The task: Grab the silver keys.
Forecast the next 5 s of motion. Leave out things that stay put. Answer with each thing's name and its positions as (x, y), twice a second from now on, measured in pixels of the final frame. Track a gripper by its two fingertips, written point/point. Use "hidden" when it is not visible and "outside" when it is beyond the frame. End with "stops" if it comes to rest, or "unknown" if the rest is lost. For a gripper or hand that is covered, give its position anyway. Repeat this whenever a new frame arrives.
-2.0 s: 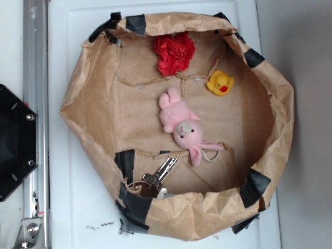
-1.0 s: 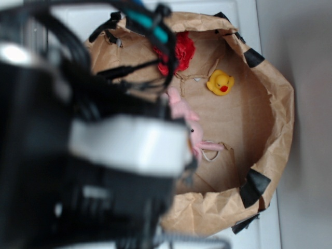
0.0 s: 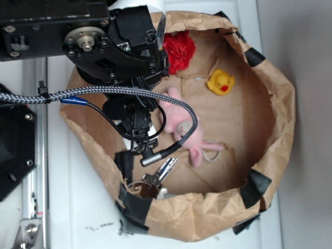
black robot gripper: (141, 139)/(139, 91) (155, 145)/(152, 97) (170, 151)/(165, 104) (167, 161)/(162, 115) (165, 171)/(159, 125) (161, 181)/(155, 135) (151, 186)/(144, 143) (150, 187)/(143, 145) (143, 190)/(136, 151) (142, 192)/(137, 157) (145, 194)/(142, 162)

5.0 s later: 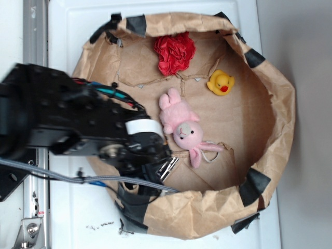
silver keys on a ring: (155, 181) (164, 179) (165, 179) (167, 179) (176, 179) (169, 148) (145, 127) (154, 134) (153, 132) (150, 127) (150, 123)
black robot gripper: (145, 194)/(142, 162) (151, 189)/(147, 172) (150, 188)/(146, 177) (153, 187)/(149, 177) (167, 184)/(163, 175) (172, 149)/(168, 140) (153, 128)/(147, 119) (159, 134)/(154, 126) (160, 132)/(154, 124) (159, 128)/(153, 120) (161, 123)/(155, 115)

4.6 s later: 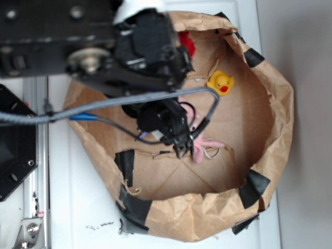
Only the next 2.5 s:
silver keys on a ring: (149, 127) (150, 122) (155, 122) (164, 128) (157, 140) (161, 136)
black robot gripper: (159, 128)/(153, 119) (162, 122)/(156, 113) (168, 121)/(162, 112) (177, 128)/(171, 120) (171, 142)/(164, 133) (176, 136)/(170, 128)

